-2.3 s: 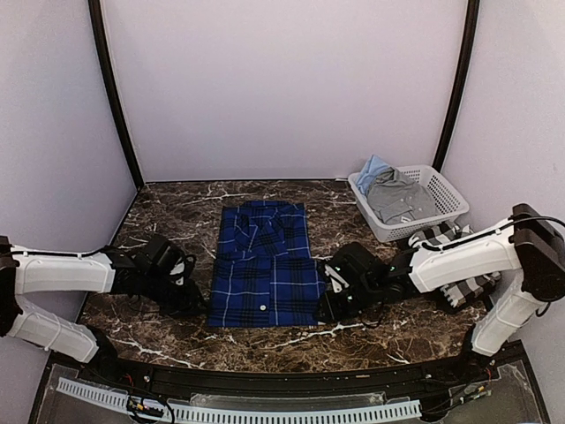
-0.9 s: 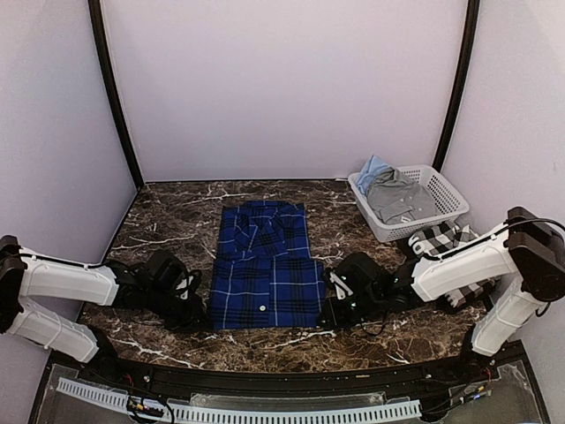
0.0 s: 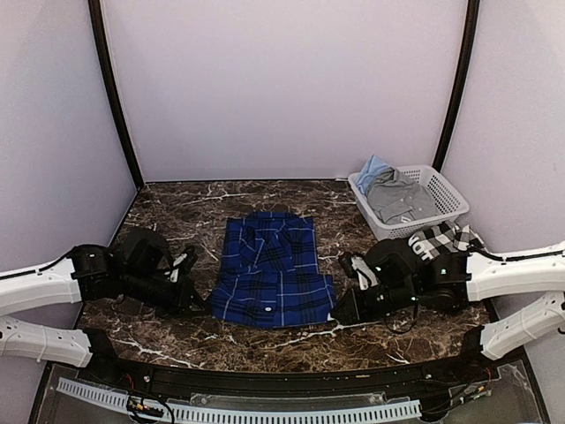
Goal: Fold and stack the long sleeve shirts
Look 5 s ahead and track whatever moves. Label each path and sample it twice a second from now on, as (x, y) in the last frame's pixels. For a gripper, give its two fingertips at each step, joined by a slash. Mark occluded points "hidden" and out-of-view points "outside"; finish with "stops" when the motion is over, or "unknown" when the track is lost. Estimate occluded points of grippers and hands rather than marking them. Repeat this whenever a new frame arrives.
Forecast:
blue plaid shirt: (271, 274) (272, 247) (277, 261) (281, 279) (280, 287) stops
robot's left gripper: (210, 311)/(210, 311) (219, 226)/(219, 226) (235, 230)/(235, 229) (228, 252)/(228, 252) (225, 253)/(233, 247) (227, 251)/(238, 246) (240, 274)/(251, 270) (223, 273)/(235, 268) (214, 290)/(227, 285) (215, 293)/(229, 288) (225, 295)/(237, 290)
robot's right gripper: (331, 314)/(331, 314) (319, 211)/(319, 211) (313, 226)/(313, 226) (331, 257)/(331, 257) (332, 248)/(340, 251) (308, 245)/(316, 245) (294, 264)/(302, 264) (305, 254)/(313, 255) (316, 283)/(324, 283) (321, 314)/(328, 314) (313, 285)/(322, 285)

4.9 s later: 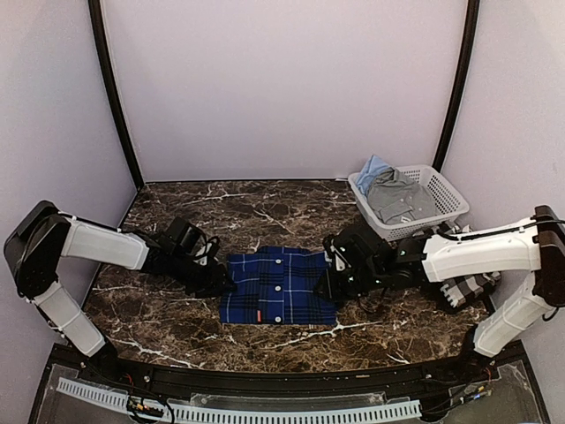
blue plaid shirt: (280, 287) (286, 287) (281, 286) (253, 274) (219, 260) (207, 251) (210, 248) (214, 253) (227, 266) (237, 277) (237, 277)
robot's left gripper: (223, 294)/(236, 289) (239, 294)/(243, 292) (234, 286)/(235, 286) (224, 282)/(225, 281) (210, 242)/(211, 241) (229, 230)/(230, 230) (235, 229)/(235, 229) (242, 235)/(242, 235) (296, 267)/(313, 262) (218, 231)/(235, 221) (178, 273)/(197, 261)
robot's right gripper: (314, 292)/(323, 291) (317, 268)/(326, 267) (327, 275)/(337, 274) (317, 288)/(324, 287) (251, 286)/(256, 286) (193, 274)/(197, 276) (212, 277)/(217, 280) (259, 271)/(268, 273) (321, 249)/(338, 252) (291, 261)/(310, 261) (276, 267)/(295, 266)

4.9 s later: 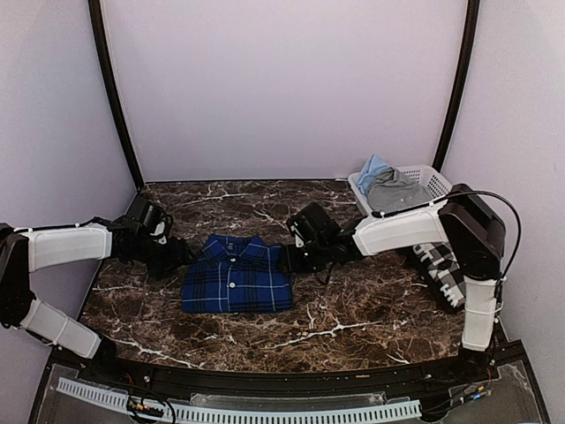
blue plaid shirt: (237, 277) (237, 277) (236, 269) (254, 288) (258, 288) (259, 288) (260, 289) (216, 288) stops
robot's left gripper: (178, 271)/(197, 260) (188, 283)/(202, 274) (203, 260)/(204, 259) (194, 275)/(207, 266) (202, 270)/(213, 264) (257, 276)/(266, 271) (254, 282)/(263, 277) (209, 281)/(217, 276) (224, 270)/(235, 267) (236, 286)/(250, 282) (246, 277)/(260, 275)
robot's right gripper: (276, 266)/(295, 265) (273, 273)/(288, 271) (279, 271)/(279, 271) (300, 277)/(304, 276) (305, 273)/(317, 272) (307, 258)/(319, 257) (329, 263)/(342, 262) (335, 260)/(347, 259) stops

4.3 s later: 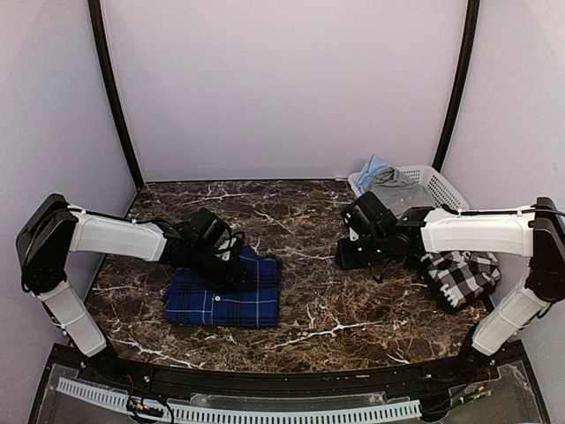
blue plaid shirt: (223, 290) (219, 290) (215, 289) (210, 289) (206, 289) (201, 289) (197, 289) (192, 288) (188, 288) stops
robot's left gripper: (243, 290)/(255, 287) (231, 282)/(245, 280) (267, 284)/(281, 282) (242, 292)/(256, 290) (227, 283)/(240, 281) (231, 275)/(244, 273) (232, 272)/(245, 270) stops
robot's right gripper: (336, 259)/(349, 258) (338, 260)/(350, 259) (345, 254)/(357, 253) (374, 252)/(386, 253) (393, 255)/(405, 255) (399, 246)/(410, 244) (407, 240)/(408, 240) (408, 250)/(411, 249) (391, 239)/(400, 238) (385, 225)/(403, 222) (395, 244)/(408, 242)

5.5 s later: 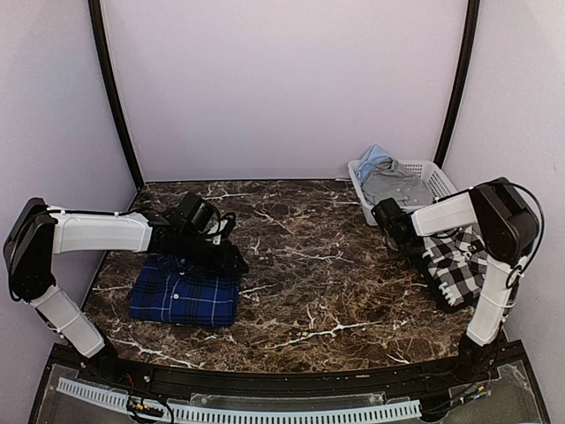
black and white checkered shirt: (452, 264) (429, 267) (342, 278) (301, 280) (301, 277) (301, 277) (299, 271) (291, 251) stops
robot's left gripper: (235, 273)/(248, 271) (234, 271)/(246, 269) (226, 264)/(239, 261) (225, 265)/(238, 261) (237, 273)/(250, 270) (262, 274)/(272, 273) (257, 295)/(266, 295) (252, 267)/(260, 265) (227, 243)/(240, 240) (136, 258)/(149, 249) (133, 289)/(144, 275)
robot's right gripper: (405, 248)/(416, 246) (399, 252)/(399, 252) (283, 277)/(283, 277) (251, 299)/(268, 287) (314, 292)/(332, 287) (338, 281)/(354, 283) (333, 290)/(346, 293) (320, 257)/(331, 260) (324, 243)/(342, 245) (271, 257)/(290, 257) (224, 287)/(242, 285)

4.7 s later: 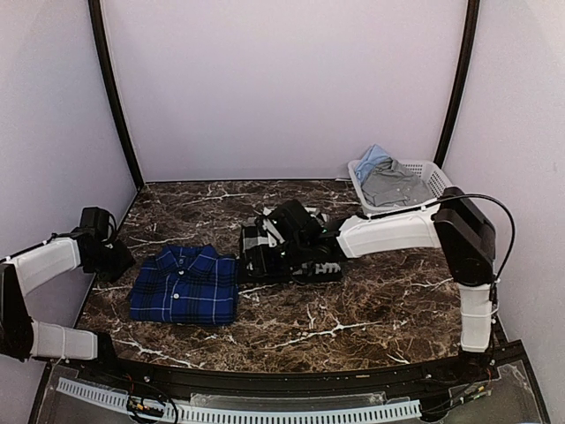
blue plaid shirt: (185, 288) (185, 287) (181, 284) (179, 276) (187, 253) (242, 221) (287, 231) (291, 234) (290, 235) (270, 234) (229, 236)
black and white checkered shirt: (290, 247) (290, 247) (290, 247) (290, 247) (290, 247) (290, 247) (290, 247) (290, 247) (290, 247) (271, 248) (231, 249)
robot's left gripper: (124, 273)/(135, 262) (135, 287)/(147, 273) (144, 285)/(147, 280) (143, 266)/(143, 265) (152, 235)/(153, 233) (204, 210)/(205, 209) (251, 216)/(252, 215) (247, 235)/(251, 232) (236, 235)/(247, 230) (212, 216)/(223, 209) (212, 211)/(223, 204)
robot's right gripper: (243, 270)/(261, 269) (218, 293)/(236, 290) (213, 289)/(222, 288) (213, 277)/(214, 276) (221, 253)/(222, 253) (277, 216)/(277, 216) (322, 226)/(323, 226) (329, 238)/(341, 237) (331, 244)/(344, 244) (313, 246)/(325, 245) (260, 258)/(273, 256)

